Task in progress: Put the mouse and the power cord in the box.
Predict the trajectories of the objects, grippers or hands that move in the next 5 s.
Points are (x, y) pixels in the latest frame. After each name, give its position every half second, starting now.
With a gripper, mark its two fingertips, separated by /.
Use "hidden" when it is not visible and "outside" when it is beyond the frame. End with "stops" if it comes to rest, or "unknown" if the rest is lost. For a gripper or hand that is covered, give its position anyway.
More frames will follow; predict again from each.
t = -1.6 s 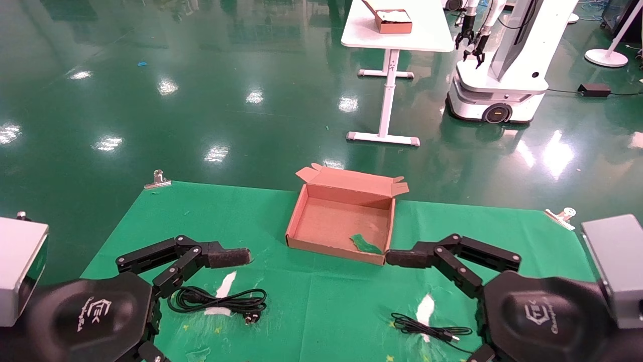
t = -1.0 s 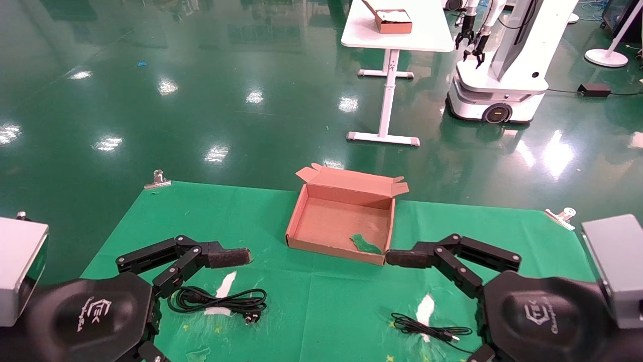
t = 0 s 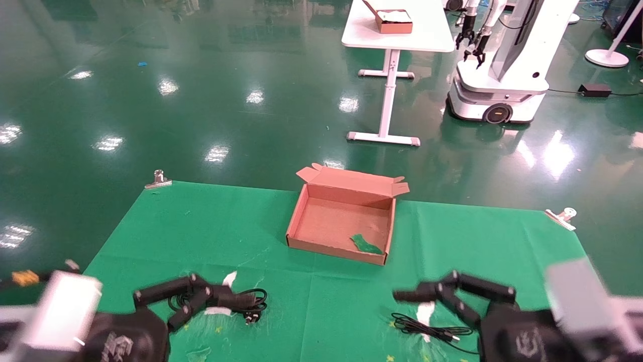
robot's left gripper: outside/(249, 311) (237, 343)/(244, 289) (220, 338)/(228, 291) (215, 307)/(219, 268) (212, 307)/(215, 269) (218, 312)/(221, 273) stops
robot's right gripper: outside/(405, 297) outside/(440, 320) outside/(442, 317) outside/(447, 318) outside/(447, 321) outside/(444, 321) outside/(447, 323) outside/(460, 337) (459, 345)/(461, 301) (428, 332)/(429, 292) (426, 333)/(427, 294)

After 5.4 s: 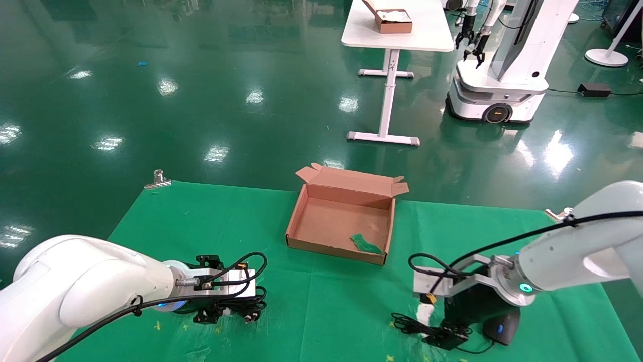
black coiled power cord: (219, 303) (220, 296) (221, 294) (241, 264) (385, 192) (368, 203) (352, 214) (336, 225) stops
black wired mouse: (499, 325) (499, 325) (498, 324) (510, 304) (463, 252) (459, 248) (456, 244) (452, 240) (410, 232) (367, 223) (338, 220)
robot's left gripper: (219, 307)/(222, 276) (221, 300)/(222, 283) (222, 294)/(222, 288) (258, 267)/(259, 261) (355, 202)/(355, 196) (363, 189)/(363, 184) (343, 198)/(344, 193) (325, 195)/(326, 185) (204, 169)/(195, 146) (180, 172)/(164, 141) (179, 173)/(162, 140)
robot's right gripper: (428, 333)/(429, 299) (425, 329)/(427, 310) (432, 312)/(432, 306) (469, 261)/(469, 258) (503, 195)/(505, 192) (506, 176)/(508, 172) (493, 176)/(494, 173) (468, 164)/(470, 161) (419, 162)/(420, 159) (349, 155)/(350, 152) (360, 151)/(362, 149)

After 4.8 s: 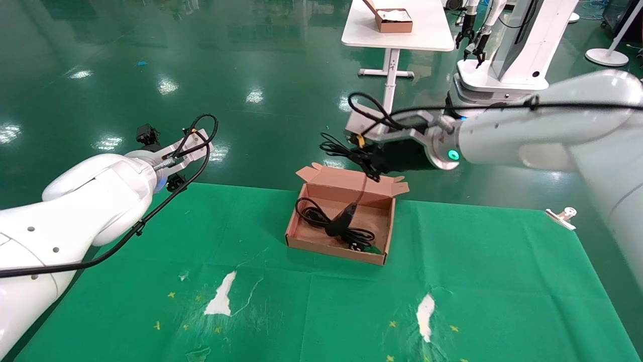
black wired mouse: (342, 218) (334, 222) (326, 226) (318, 230) stops
robot's left gripper: (179, 173)/(163, 140) (179, 173)/(162, 140) (179, 173)/(163, 140) (179, 173)/(163, 140) (179, 173)/(163, 140) (179, 174)/(163, 141) (190, 233)/(171, 204) (231, 304)/(210, 278) (271, 325)/(253, 294) (270, 333)/(261, 274) outside/(233, 272)
robot's right gripper: (351, 152)/(352, 149) (363, 153)/(365, 149) (361, 156)/(365, 145) (355, 170)/(367, 146) (350, 189)/(370, 158) (356, 209)/(378, 172) (372, 260)/(389, 206) (391, 343)/(397, 257) stops

